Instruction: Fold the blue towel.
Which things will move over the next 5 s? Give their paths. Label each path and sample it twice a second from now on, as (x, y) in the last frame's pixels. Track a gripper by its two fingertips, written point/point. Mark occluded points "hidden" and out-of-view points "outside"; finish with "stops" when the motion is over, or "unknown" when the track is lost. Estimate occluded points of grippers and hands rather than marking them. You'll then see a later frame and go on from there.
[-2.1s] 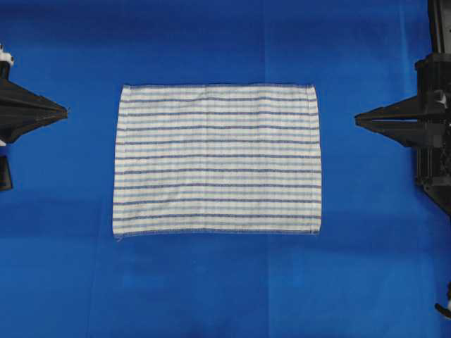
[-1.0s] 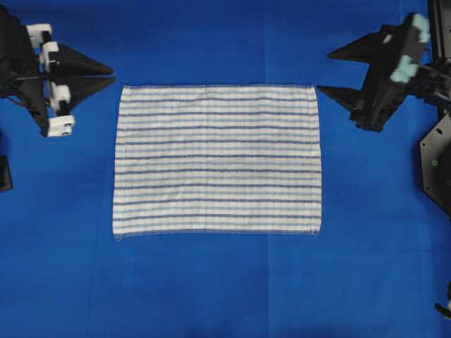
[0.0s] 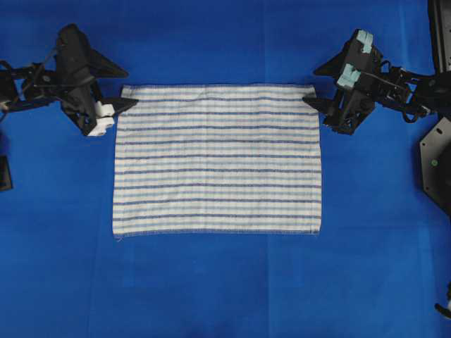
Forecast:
blue and white striped towel: (217, 159) (216, 156) (215, 153) (214, 153) (214, 155) (214, 171) (214, 188) stops
robot's left gripper: (125, 74)/(136, 104) (126, 84)/(133, 100) (128, 88)/(130, 93) (126, 85)/(128, 89) (124, 87)/(125, 92) (131, 136)/(131, 141) (127, 181)/(126, 187) (125, 195)/(124, 200) (128, 183)/(121, 216) (122, 166)/(117, 200) (120, 143)/(120, 174)
robot's right gripper: (305, 100)/(318, 75) (305, 100)/(318, 75) (311, 88)/(312, 87) (311, 85)/(311, 84) (316, 85)/(317, 84) (312, 131)/(312, 130) (318, 183)/(318, 182) (319, 214)/(319, 213) (314, 235)/(313, 206) (316, 210)/(318, 170) (313, 173)/(322, 137)

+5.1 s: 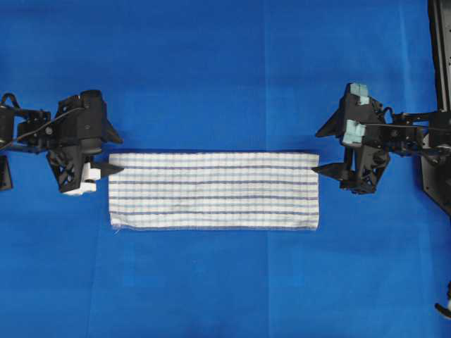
blue and white striped towel: (214, 191) (214, 185) (219, 182) (229, 178) (246, 166) (263, 132) (266, 132) (268, 132) (248, 134) (233, 138) (223, 141)
robot's left gripper: (119, 140)/(120, 171) (122, 138)/(123, 163) (118, 150)/(118, 154) (127, 169)/(127, 174) (149, 193)/(149, 197) (214, 224)/(214, 229) (262, 235)/(262, 240) (275, 235)/(275, 240) (248, 223)/(248, 227) (230, 215)/(231, 219) (201, 210)/(210, 224)
robot's right gripper: (312, 173)/(320, 137) (307, 164)/(312, 144) (309, 156)/(309, 156) (325, 148)/(325, 147) (331, 122)/(332, 121) (311, 51)/(311, 50) (276, 27)/(277, 26) (268, 28)/(269, 27) (236, 37)/(236, 36) (210, 42)/(210, 41) (200, 57)/(205, 39)

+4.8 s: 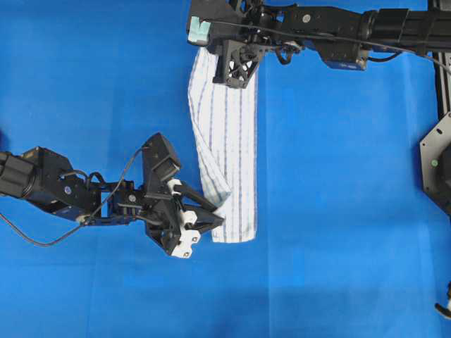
blue and white striped towel: (227, 140) (218, 142) (218, 142) (218, 142) (218, 142) (218, 142) (218, 142) (218, 135) (218, 136) (218, 158) (218, 177)
robot's left gripper: (215, 211)/(221, 223) (187, 202)/(206, 229) (167, 158)/(181, 190) (165, 47)/(184, 83) (172, 21)/(193, 56) (176, 28)/(197, 61) (183, 40)/(197, 60) (190, 48)/(192, 52) (199, 49)/(201, 53) (193, 103)/(194, 107) (187, 168)/(187, 173)
robot's right gripper: (205, 47)/(207, 41) (194, 70)/(208, 28) (222, 58)/(237, 13) (260, 58)/(279, 16) (254, 58)/(272, 20) (243, 67)/(261, 32) (248, 61)/(255, 46) (249, 53)/(250, 51) (253, 57)/(253, 55) (258, 103)/(259, 101) (259, 172)/(259, 169)

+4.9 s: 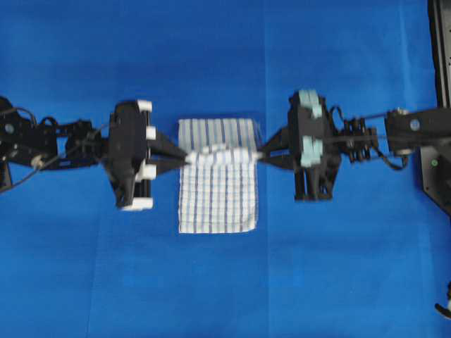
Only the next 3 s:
robot's left gripper: (188, 158)/(189, 162) (183, 198)/(182, 203) (186, 207)/(185, 211) (182, 197)/(173, 243) (134, 160)/(126, 208) (81, 133)/(72, 182) (70, 137)/(61, 184)
robot's right gripper: (259, 161)/(259, 158) (251, 202)/(251, 199) (254, 224)/(254, 214) (264, 232)/(261, 185) (326, 196)/(323, 145) (370, 178)/(367, 128) (366, 179)/(364, 130)

